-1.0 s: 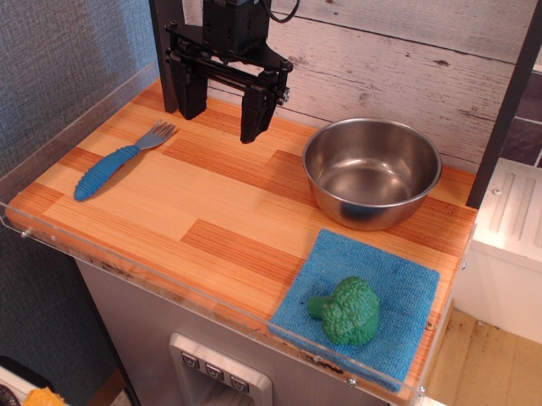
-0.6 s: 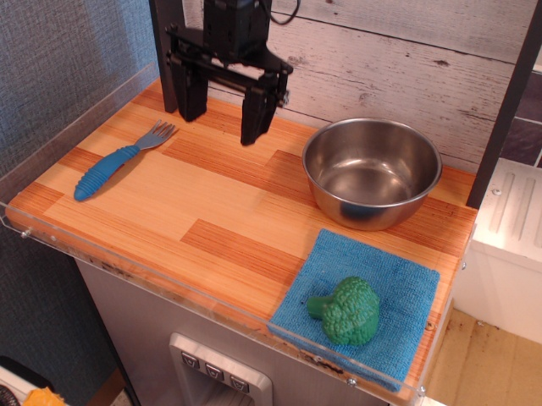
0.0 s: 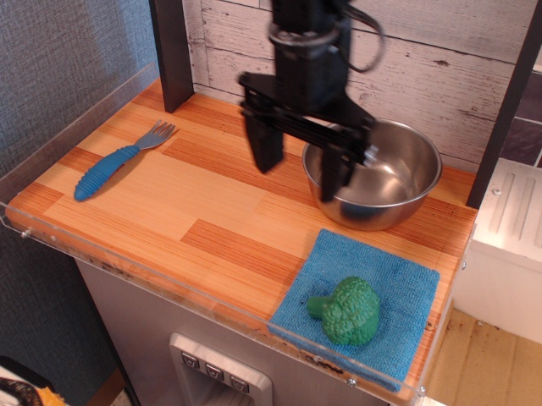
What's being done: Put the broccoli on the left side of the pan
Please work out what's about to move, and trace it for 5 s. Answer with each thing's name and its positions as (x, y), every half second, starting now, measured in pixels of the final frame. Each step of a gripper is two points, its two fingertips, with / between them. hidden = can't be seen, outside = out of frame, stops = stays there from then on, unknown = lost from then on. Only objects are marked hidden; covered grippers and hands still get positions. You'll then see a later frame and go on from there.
green toy broccoli: (346, 310) (346, 311) (346, 311) (347, 312) (354, 314) (337, 188) (285, 112) (263, 114) (252, 129) (258, 129) (258, 129)
black robot gripper: (267, 170)/(329, 200) (298, 231)/(361, 271) (309, 272)/(368, 318) (318, 305)/(374, 353) (327, 307)/(372, 345) (309, 188)/(353, 215) (261, 115)/(302, 134) (243, 116)/(281, 132) (234, 129)/(269, 143) (234, 127)/(282, 146) (225, 112)/(280, 138)

